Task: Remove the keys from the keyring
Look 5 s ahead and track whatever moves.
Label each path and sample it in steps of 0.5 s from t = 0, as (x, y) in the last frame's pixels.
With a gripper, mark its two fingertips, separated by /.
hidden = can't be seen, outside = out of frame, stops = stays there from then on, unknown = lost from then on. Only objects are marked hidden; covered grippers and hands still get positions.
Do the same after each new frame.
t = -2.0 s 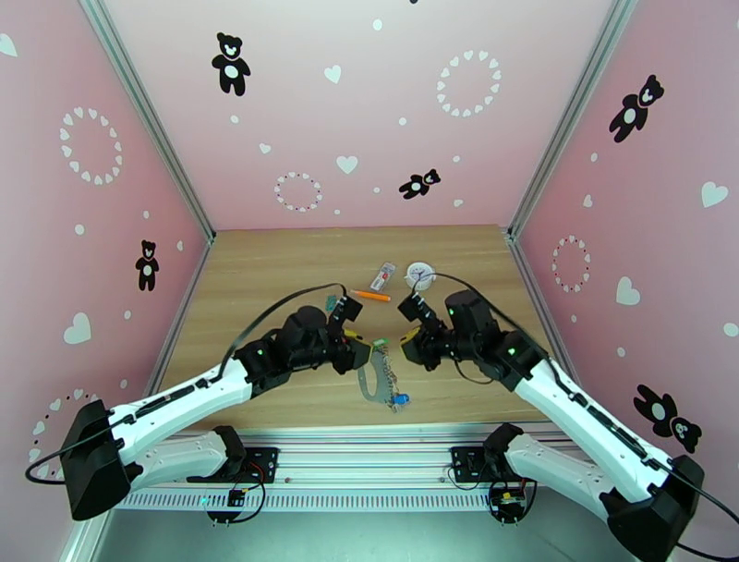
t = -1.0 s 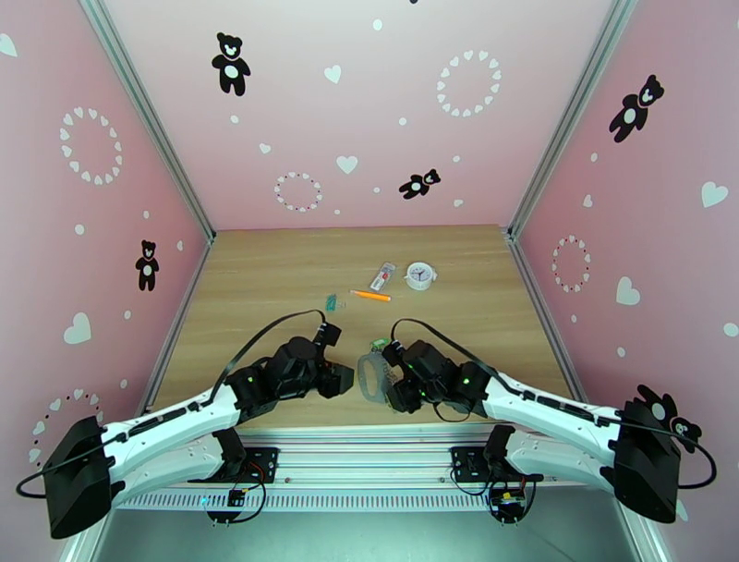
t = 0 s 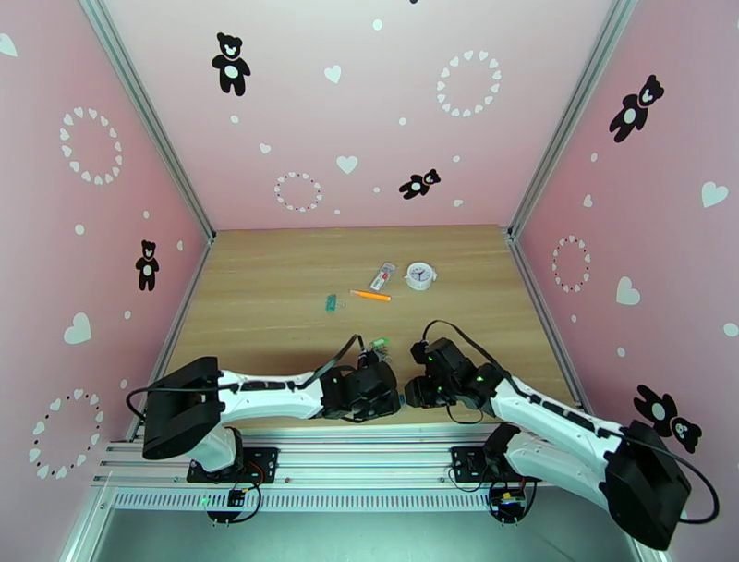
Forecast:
metal keyring plate: (376, 377) (376, 377) (376, 377) (376, 377) hidden (381, 328) (391, 332) (377, 315) stops
key with blue tag: (400, 400) (403, 397) hidden hidden (398, 358) (396, 338) (397, 325) (395, 312) stops
key with green tag: (380, 345) (380, 345) (380, 345) (380, 345) hidden (387, 346) (414, 362) (373, 329) (378, 343) (379, 342) (387, 334)
left gripper: (396, 405)/(391, 394) (406, 398)/(401, 390) (403, 396)/(401, 392) (402, 389)/(399, 385) (395, 358)/(393, 354) (391, 331)/(390, 328) (390, 316)/(389, 312) (391, 303)/(390, 300) (390, 299)/(389, 296) stops
right gripper: (408, 400)/(405, 391) (418, 400)/(417, 391) (418, 401)/(417, 392) (416, 397)/(415, 388) (404, 374)/(404, 367) (406, 343)/(406, 337) (404, 321)/(404, 315) (403, 315)/(405, 303) (398, 313)/(398, 300) (394, 308)/(394, 298) (392, 300)/(392, 295)

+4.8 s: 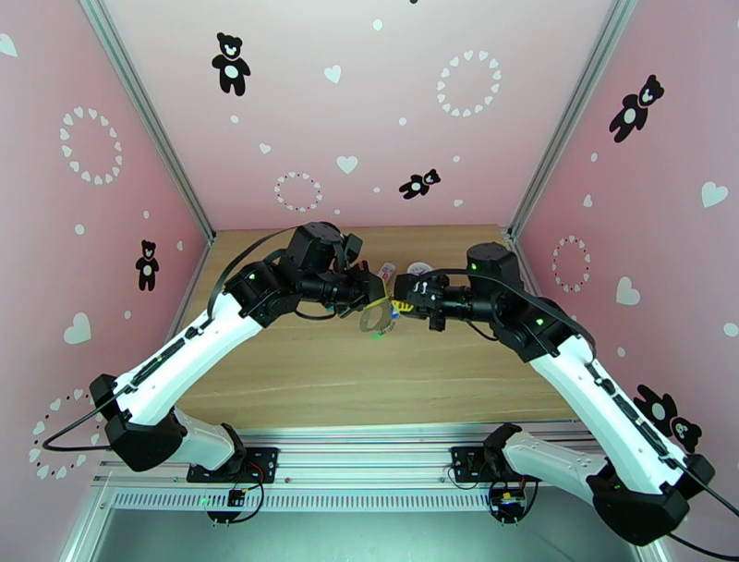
metal keyring plate: (378, 316) (382, 311) (382, 315) (376, 322) (370, 329) (372, 333) stops
key with blue tag: (395, 312) (394, 307) (390, 304) (385, 309) stops
key with green tag: (379, 335) (396, 332) (380, 330) (380, 331) (370, 342) (360, 347) stops
left gripper: (388, 298)/(387, 295) (388, 296)/(387, 293) (370, 288)/(370, 281) (356, 303)/(351, 288) (362, 319)/(355, 299) (373, 316)/(368, 300) (375, 310)/(373, 304) (376, 310)/(374, 305) (378, 307)/(376, 303) (379, 306)/(376, 299) (379, 309)/(374, 295)
right gripper: (393, 304)/(393, 298) (390, 295)/(392, 291) (384, 292)/(386, 289) (379, 296)/(380, 293) stops

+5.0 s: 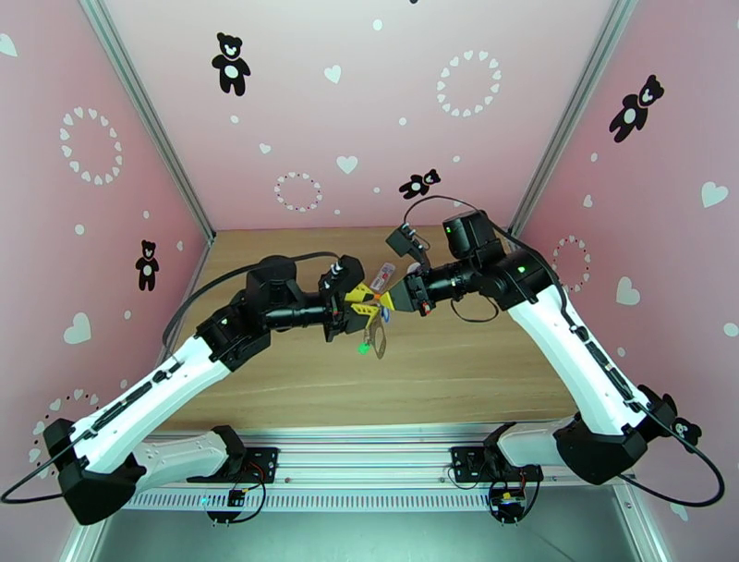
metal keyring plate: (375, 334) (374, 331) (374, 332) (373, 336) (382, 334) (375, 309) (372, 296) (368, 287) (366, 278) (379, 272) (382, 270)
key with blue tag: (385, 313) (385, 313) (385, 314) (385, 316) (389, 315) (398, 331) (398, 345) stops
key with green tag: (364, 348) (364, 339) (364, 340) (365, 347) (376, 350) (369, 325) (368, 320) (361, 315) (360, 308) (378, 305) (380, 302)
left gripper: (379, 309)/(374, 295) (380, 311)/(377, 297) (381, 312)/(378, 301) (380, 311)/(378, 306) (383, 304)/(382, 299) (377, 281)/(376, 277) (372, 270)/(371, 266) (371, 254)/(369, 251) (371, 241)/(370, 237) (380, 240)/(378, 237) (382, 238)/(381, 234)
right gripper: (380, 301)/(380, 297) (381, 300)/(381, 296) (382, 301)/(382, 297) (383, 303)/(383, 299) (389, 305)/(389, 301) (401, 324)/(401, 320) (399, 337)/(399, 333) (395, 334)/(400, 323) (389, 328)/(400, 306) (376, 319)/(386, 292) (373, 309)/(384, 292)

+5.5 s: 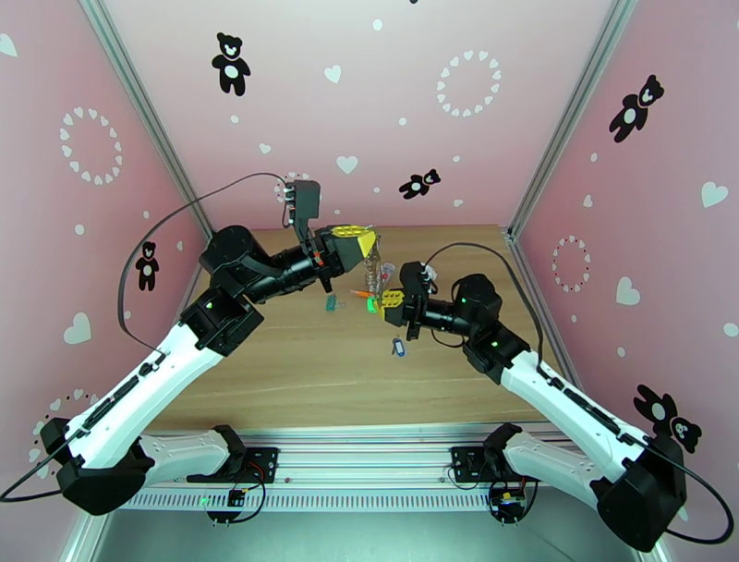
metal keyring plate: (373, 268) (374, 269) (368, 277) (345, 310) (363, 326) (380, 342) (380, 331) (385, 335) (384, 336) (380, 332) (378, 333)
key with green tag: (372, 304) (373, 300) (377, 297) (385, 286) (385, 297) (386, 308) hidden hidden hidden hidden (389, 318)
left gripper: (376, 236)/(375, 232) (378, 236)/(376, 233) (366, 243)/(362, 238) (325, 271)/(311, 258) (348, 292)/(339, 279) (372, 313)/(368, 299) (382, 312)/(380, 305) (383, 311)/(382, 307) (385, 308)/(384, 305) (390, 301)/(389, 297) (396, 299)/(395, 295)
right gripper: (375, 304)/(381, 295) (369, 301)/(377, 287) (370, 298)/(373, 293) (378, 292)/(380, 286) (380, 304)/(382, 296) (383, 315)/(383, 306) (385, 316)/(385, 308) (394, 312)/(397, 294) (396, 304)/(403, 281) (391, 303)/(397, 285) (396, 313)/(399, 292)

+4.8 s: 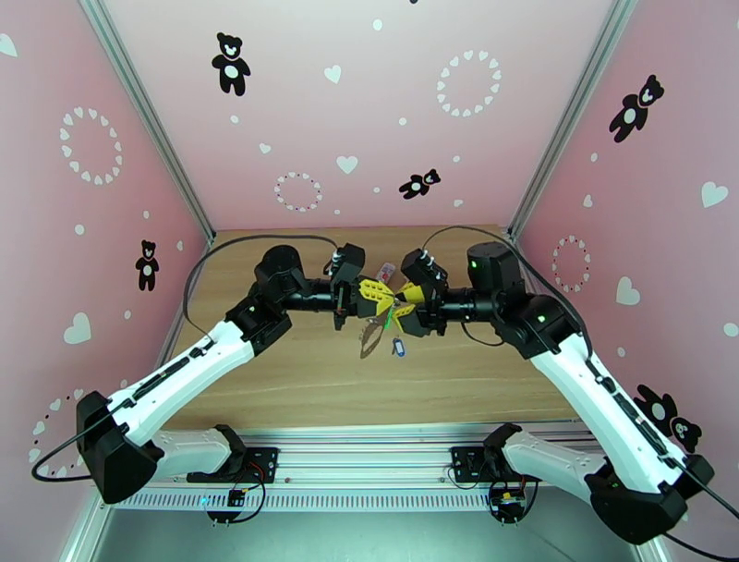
metal keyring plate: (374, 332) (385, 335) (387, 336) (388, 336) (388, 336) (384, 335) (383, 334) (386, 327) (385, 313) (395, 306) (420, 308)
key with green tag: (389, 318) hidden hidden hidden (406, 313) hidden (395, 316) (402, 311) (409, 295) (415, 283) (418, 278)
left gripper: (395, 299)/(394, 296) (398, 298)/(397, 294) (397, 298)/(396, 294) (396, 299)/(395, 295) (395, 299)/(394, 296) (395, 299)/(394, 295) (398, 296)/(397, 292) (400, 290)/(398, 287) (400, 282)/(398, 278) (398, 276)/(396, 270) (393, 275)/(390, 264)
right gripper: (393, 315)/(395, 294) (400, 310)/(406, 289) (403, 300)/(408, 283) (405, 289)/(408, 277) (407, 279)/(409, 271) (403, 296)/(409, 282) (395, 313)/(400, 298) (400, 306)/(405, 295) (409, 295)/(412, 288) (415, 288)/(416, 283) (417, 285)/(418, 280)

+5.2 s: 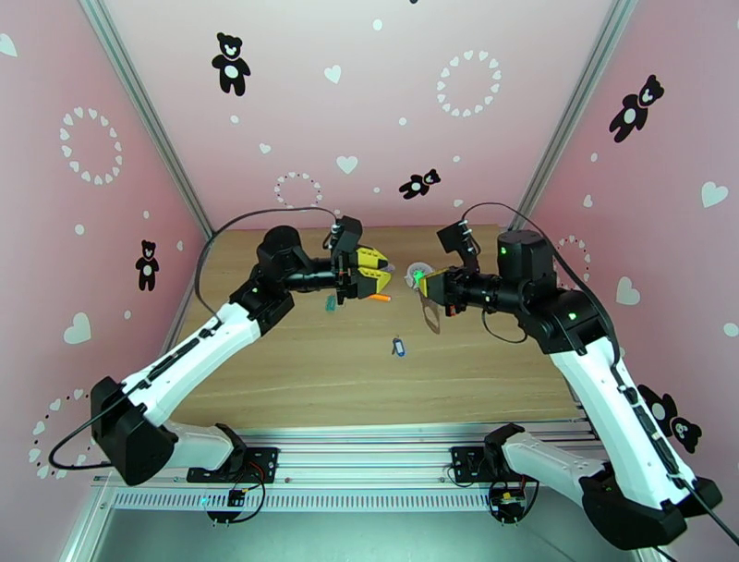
metal keyring plate: (430, 309) (398, 325) (394, 312) (397, 309) (394, 305) (395, 299) (399, 295) (399, 297) (404, 301) (406, 302) (401, 294)
key with green tag: (419, 276) (409, 282) stops
left gripper: (391, 275)/(388, 261) (403, 297)/(395, 280) (402, 297)/(394, 282) (398, 291)/(390, 275) (398, 286)/(390, 271) (399, 284)/(391, 269) (403, 287)/(394, 271) (408, 289)/(399, 274) (408, 287)/(399, 273) (409, 286)/(400, 272) (413, 289)/(404, 274)
right gripper: (418, 283)/(419, 279) (410, 289)/(410, 284) (405, 284)/(405, 280) (404, 283)/(404, 279) (404, 283)/(404, 279) (405, 283)/(405, 278) (406, 282)/(406, 277) stops

